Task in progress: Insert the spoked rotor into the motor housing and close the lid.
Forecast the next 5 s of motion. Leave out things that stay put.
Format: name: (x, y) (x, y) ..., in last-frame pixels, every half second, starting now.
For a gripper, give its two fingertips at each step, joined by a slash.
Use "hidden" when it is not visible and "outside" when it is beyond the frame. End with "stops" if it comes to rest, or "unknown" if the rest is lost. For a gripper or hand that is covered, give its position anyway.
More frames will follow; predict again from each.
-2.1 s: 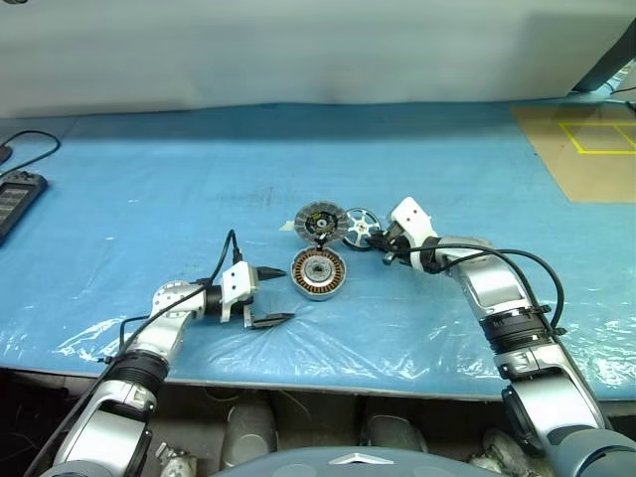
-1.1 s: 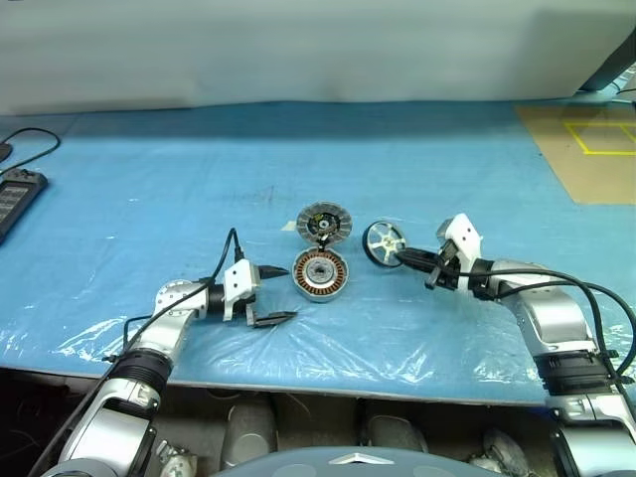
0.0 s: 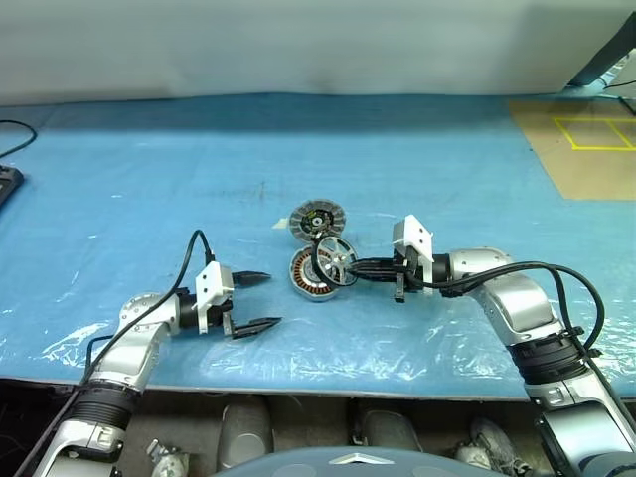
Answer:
spoked rotor: (335, 261) (328, 262) (322, 262) (313, 266) (313, 266) (313, 266) (313, 266) (312, 267) hidden hidden hidden
round metal motor lid: (317, 222) (314, 221) (314, 220) (313, 220) (313, 220) (313, 220) (313, 220) (310, 221) (309, 241) (308, 261) (307, 266)
right gripper: (349, 263)/(346, 269) (343, 263)/(341, 270) (336, 262)/(335, 271) (329, 258)/(330, 277) (319, 251)/(318, 264) (310, 247)/(309, 254) (311, 243)/(311, 248) (364, 231)/(362, 234) (339, 239)/(338, 242) (315, 247)/(314, 251) (309, 251)/(308, 255)

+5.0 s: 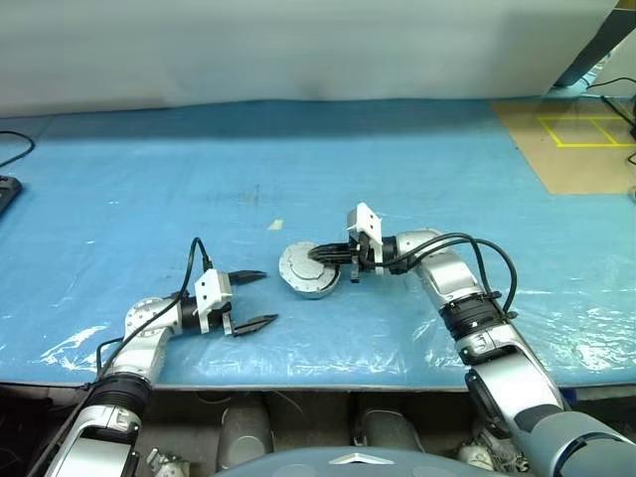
round metal motor lid: (307, 266) (310, 265) (311, 266) (310, 266) (310, 266) (312, 266) (317, 265) (319, 264) stops
right gripper: (309, 251)/(308, 255) (307, 241)/(302, 262) (301, 240)/(294, 264) (301, 242)/(295, 270) (301, 245)/(295, 275) (304, 246)/(298, 278) (309, 244)/(303, 276) (310, 244)/(305, 275) stops

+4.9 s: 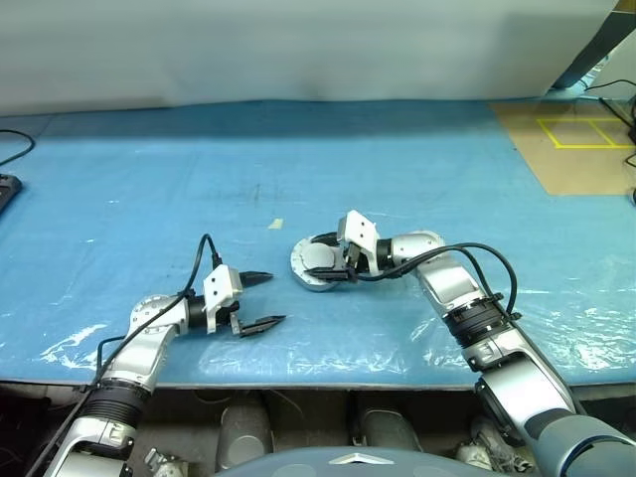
round metal motor lid: (319, 260) (320, 260) (319, 260) (321, 261) (322, 262) (323, 263) (324, 263) (324, 263) (322, 262) (325, 250) (341, 199)
round motor housing with copper coils: (319, 265) (320, 265) (319, 265) (321, 266) (322, 267) (323, 268) (324, 268) (324, 268) (322, 267) (325, 255) (341, 205)
left gripper: (274, 276)/(286, 316) (273, 256)/(287, 283) (290, 253)/(293, 257) (295, 256)/(297, 259) (300, 261)/(302, 264) (304, 262)/(306, 266) (307, 262)/(309, 266) (306, 262)/(308, 266) (300, 261)/(302, 265) (297, 255)/(300, 259) (288, 211)/(293, 218)
right gripper: (310, 241)/(304, 271) (312, 241)/(306, 272) (310, 241)/(304, 272) (313, 239)/(307, 273) (318, 234)/(309, 275) (339, 232)/(325, 263) (349, 242)/(334, 256) (345, 265)/(333, 256) (346, 266)/(336, 255) (349, 254)/(341, 243) (362, 209)/(360, 195)

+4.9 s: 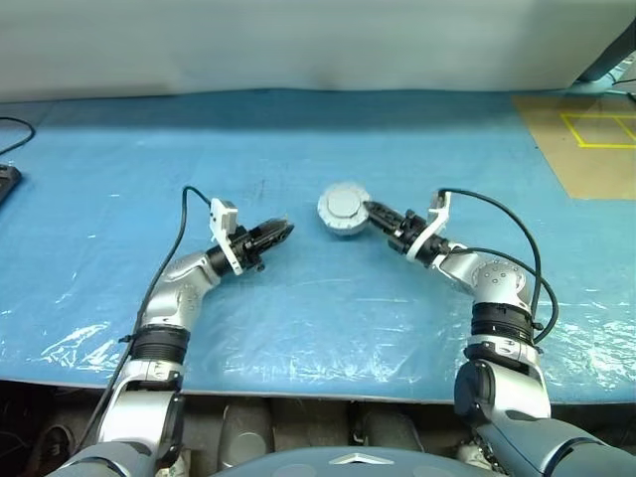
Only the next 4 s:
round metal motor lid: (344, 206) (328, 170) (306, 190) (295, 196) (287, 207) (257, 197) (227, 188) (207, 183) (204, 186)
round motor housing with copper coils: (344, 212) (328, 177) (306, 193) (295, 198) (287, 210) (257, 202) (227, 194) (207, 190) (204, 192)
left gripper: (287, 220)/(294, 226) (293, 176)/(288, 188) (307, 183)/(301, 195) (304, 182)/(299, 194) (292, 193)/(288, 204) (244, 178)/(227, 190) (196, 164)/(166, 177) (213, 167)/(200, 186) (296, 200)/(316, 231)
right gripper: (365, 216)/(363, 202) (353, 183)/(350, 168) (331, 197)/(328, 185) (323, 199)/(319, 188) (334, 175)/(332, 166) (345, 177)/(336, 172) (357, 180)/(340, 179) (377, 190)/(355, 196) (400, 203)/(379, 221)

